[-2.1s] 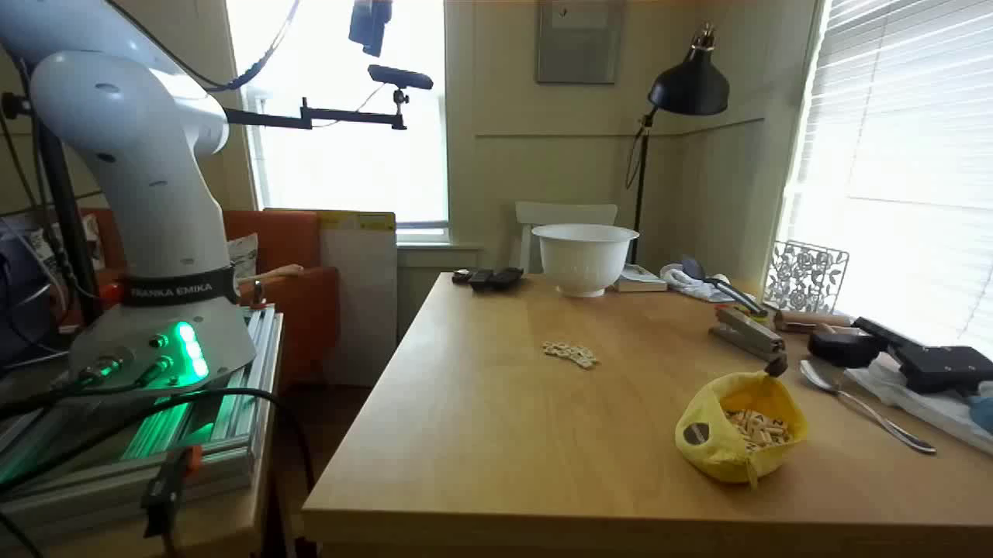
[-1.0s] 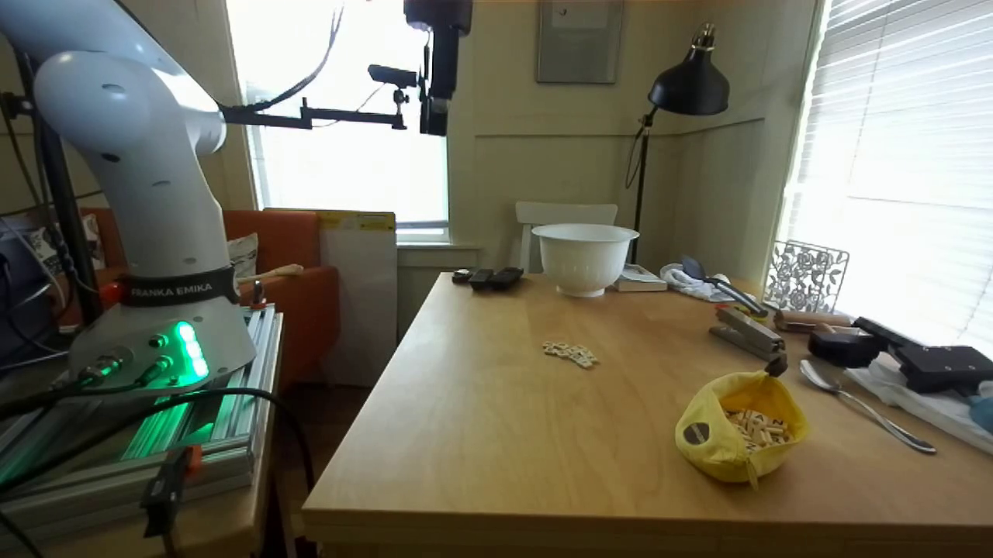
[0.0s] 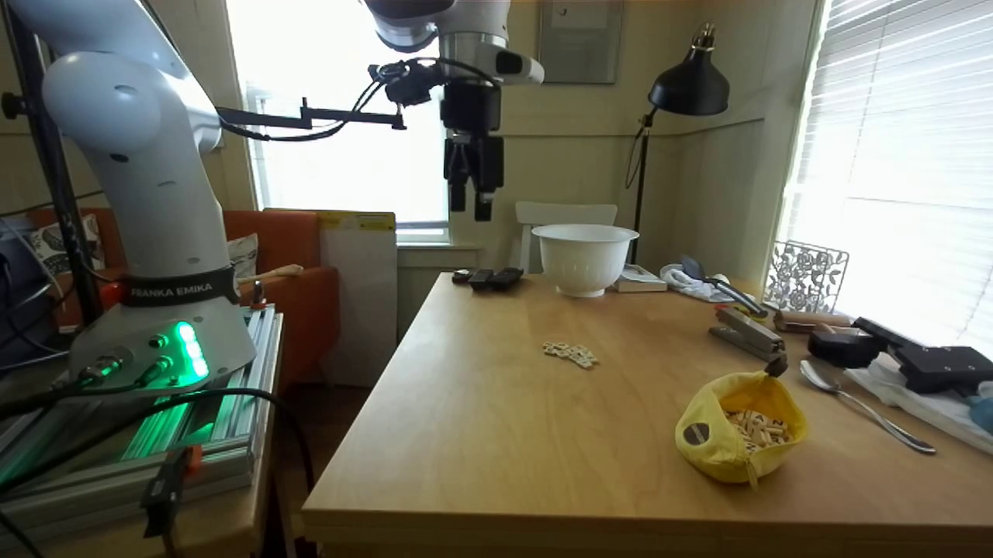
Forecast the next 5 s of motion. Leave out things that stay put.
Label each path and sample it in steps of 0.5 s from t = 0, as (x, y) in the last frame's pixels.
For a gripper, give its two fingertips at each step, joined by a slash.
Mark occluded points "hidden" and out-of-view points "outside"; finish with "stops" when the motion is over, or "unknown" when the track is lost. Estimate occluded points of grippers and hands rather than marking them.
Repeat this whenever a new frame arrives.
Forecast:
gripper: (485, 221)/(462, 213) (503, 226)/(481, 217) (518, 270)/(497, 254) (530, 296)/(507, 276) (553, 323)/(526, 302) (559, 333)/(544, 321) (559, 336)/(558, 336) stops

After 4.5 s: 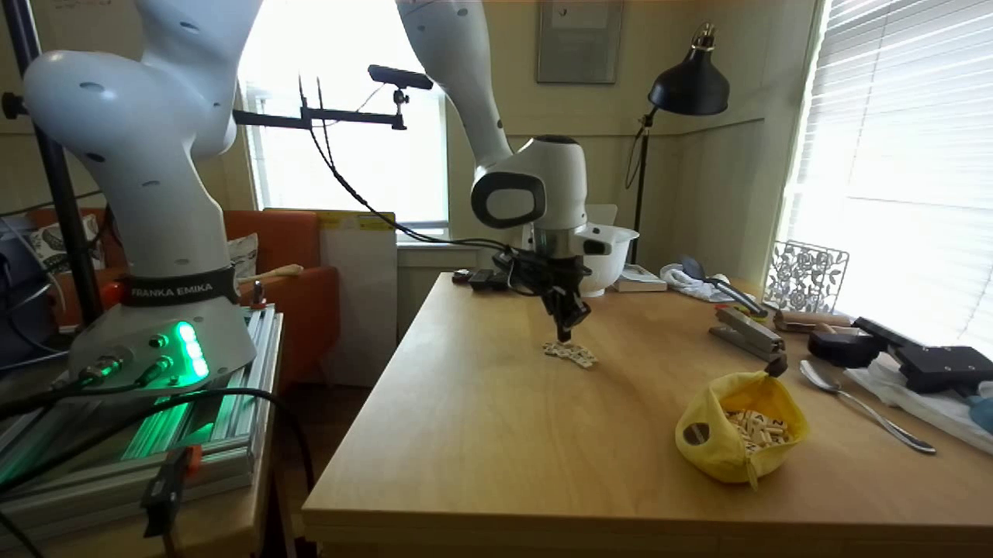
gripper: (565, 339)/(565, 338) (564, 336)/(564, 336) (567, 325)/(566, 325) (549, 324)/(549, 323) (544, 330)/(544, 329) (547, 334)/(546, 334) (543, 343)/(543, 343) (546, 343)/(546, 343) (547, 345)/(547, 345) (553, 347)/(552, 347) (556, 346)/(556, 345)

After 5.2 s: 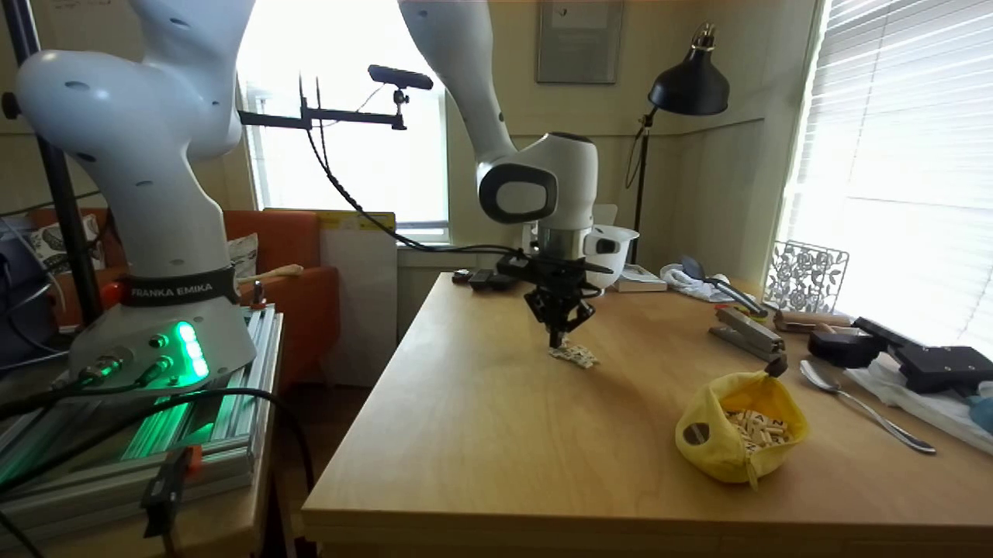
gripper: (556, 345)/(556, 345) (558, 345)/(558, 344) (561, 344)/(561, 344) (562, 344)/(561, 344) (562, 344)/(562, 344) (562, 344)/(562, 344) (563, 343)/(562, 343) (562, 342)/(561, 342) (561, 342)/(561, 342) (570, 332)/(569, 332) (573, 327)/(573, 327)

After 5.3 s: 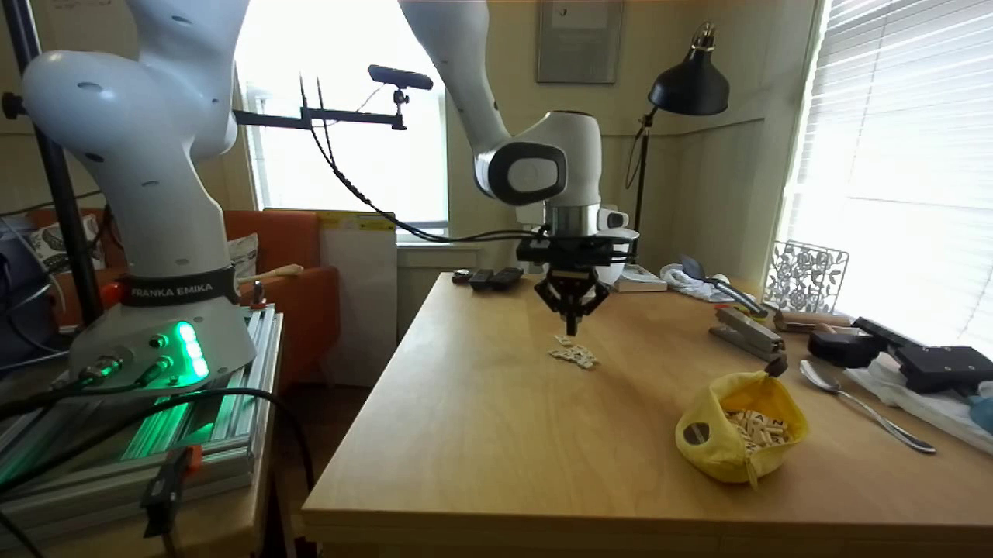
gripper: (573, 333)/(573, 333) (569, 347)/(568, 347) (569, 353)/(568, 353) (578, 362)/(577, 362) (577, 339)/(576, 339) (575, 336)/(575, 336) (573, 345)/(572, 345) stops

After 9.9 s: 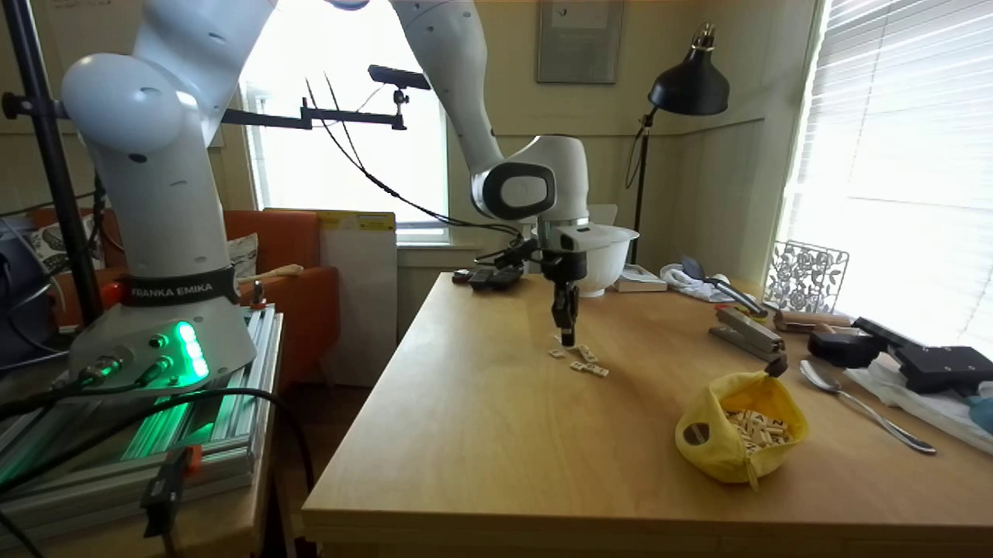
gripper: (569, 343)/(569, 343) (569, 342)/(569, 342) (573, 339)/(573, 339) (584, 329)/(584, 329) (590, 332)/(590, 332) (591, 344)/(591, 344) (592, 354)/(592, 354) (598, 355)/(598, 355) (598, 355)/(598, 355) (592, 356)/(592, 356) (579, 357)/(579, 357)

